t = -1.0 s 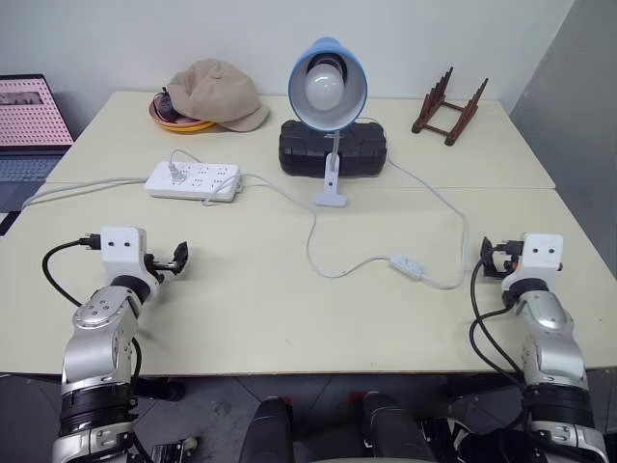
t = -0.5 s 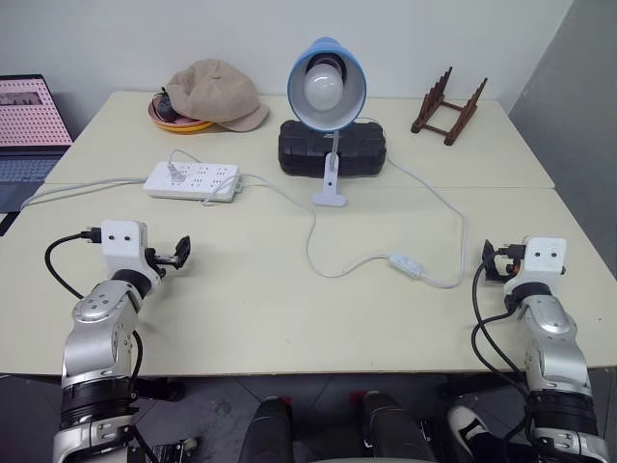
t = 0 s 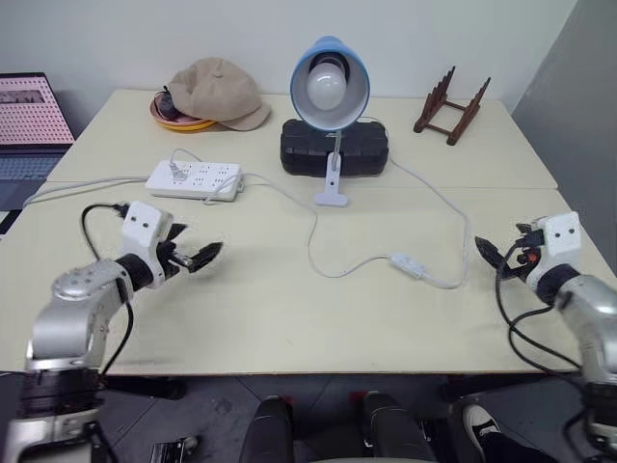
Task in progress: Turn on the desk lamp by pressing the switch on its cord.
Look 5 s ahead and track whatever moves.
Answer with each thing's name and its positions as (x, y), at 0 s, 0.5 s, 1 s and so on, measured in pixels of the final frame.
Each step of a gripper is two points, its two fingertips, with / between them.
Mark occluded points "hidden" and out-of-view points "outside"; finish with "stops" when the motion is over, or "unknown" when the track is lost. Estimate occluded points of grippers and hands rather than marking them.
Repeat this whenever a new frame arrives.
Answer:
white inline cord switch: (406, 266) (408, 267) (398, 252) (389, 237) (377, 226) (371, 223) (370, 224) (368, 222) (364, 216) (360, 239) (362, 243)
left gripper: (223, 243)/(188, 226) (313, 272)/(307, 229) (334, 270)/(323, 237) (355, 267)/(339, 246) (375, 249)/(356, 244) (375, 223)/(363, 221) (373, 220)/(363, 219) (367, 223)/(358, 222) (357, 235)/(346, 232) (286, 260)/(264, 222) (274, 258)/(255, 221)
right gripper: (475, 237)/(516, 225) (414, 284)/(430, 254) (402, 268)/(418, 244) (391, 253)/(407, 234) (378, 242)/(391, 227) (370, 240)/(384, 222) (369, 241)/(384, 223) (368, 239)/(382, 221) (365, 233)/(380, 216) (362, 252)/(371, 238) (376, 262)/(387, 233)

